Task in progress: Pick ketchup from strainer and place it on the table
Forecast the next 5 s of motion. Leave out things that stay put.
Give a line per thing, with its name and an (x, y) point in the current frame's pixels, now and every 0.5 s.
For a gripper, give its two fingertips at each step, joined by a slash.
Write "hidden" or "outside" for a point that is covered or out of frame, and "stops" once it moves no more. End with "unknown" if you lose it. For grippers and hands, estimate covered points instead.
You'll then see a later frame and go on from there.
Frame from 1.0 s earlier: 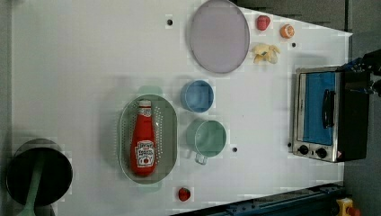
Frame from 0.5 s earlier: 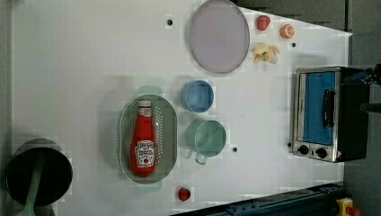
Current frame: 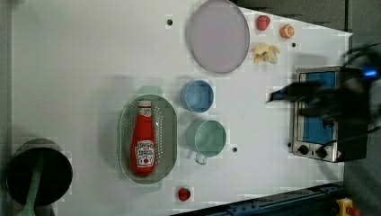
red ketchup bottle: (143, 141) (143, 141) (143, 141) (143, 141) (143, 140) (140, 139) (151, 142) (169, 126) (217, 92) (279, 74) (300, 88)
black robot gripper: (267, 101)/(299, 112) (169, 160)/(186, 166) (139, 160)/(158, 166) (133, 156)/(151, 159) (129, 149)/(148, 150) (127, 145)/(146, 147) (137, 149)/(154, 151) (154, 133)/(173, 137) (204, 97)/(223, 101) (270, 74)/(287, 80) (293, 85)/(309, 94)

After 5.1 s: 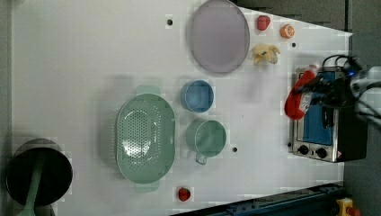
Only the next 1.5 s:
red ketchup bottle: (301, 94) (267, 106) (247, 107) (247, 109)
black robot gripper: (294, 91)/(310, 100) (261, 105)/(274, 112) (258, 95)/(274, 105) (292, 67)/(312, 81)

